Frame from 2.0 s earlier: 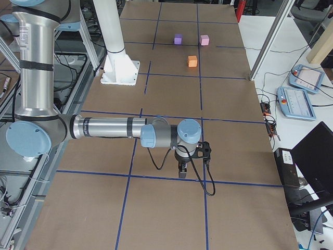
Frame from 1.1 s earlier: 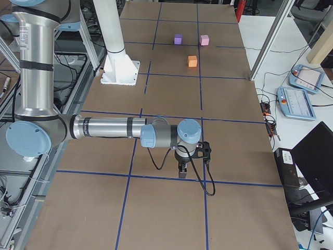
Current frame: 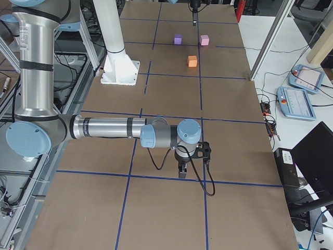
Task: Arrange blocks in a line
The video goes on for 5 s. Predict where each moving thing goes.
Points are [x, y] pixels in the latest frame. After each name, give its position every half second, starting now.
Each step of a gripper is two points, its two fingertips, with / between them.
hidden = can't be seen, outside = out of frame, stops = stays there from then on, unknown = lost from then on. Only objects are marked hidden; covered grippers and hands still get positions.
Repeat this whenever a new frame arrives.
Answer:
orange block: [193, 61] [193, 61] [193, 61] [193, 61] [193, 61] [193, 61] [192, 58] [192, 53] [194, 45] [196, 35] [195, 36]
robot's left gripper: [192, 22]/[192, 27] [189, 35]/[191, 41] [188, 42]/[190, 48] [188, 49]/[190, 56] [190, 54]/[192, 60] [190, 57]/[191, 64] [190, 59]/[191, 64] [191, 54]/[192, 57] [192, 43]/[193, 46] [194, 34]/[194, 38] [191, 32]/[191, 35]

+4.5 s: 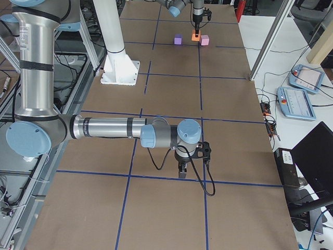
orange block: [196, 35] [195, 36] [193, 36] [193, 36] [193, 37] [192, 38] [192, 38] stops
robot's left gripper: [194, 35]/[194, 38] [191, 32]/[191, 35] [191, 34]/[191, 37] [190, 35]/[190, 38] [190, 36]/[190, 39] [190, 37]/[190, 40] [189, 38]/[189, 41] [189, 37]/[189, 42] [190, 33]/[190, 38] [198, 14]/[196, 19] [200, 0]/[197, 5]

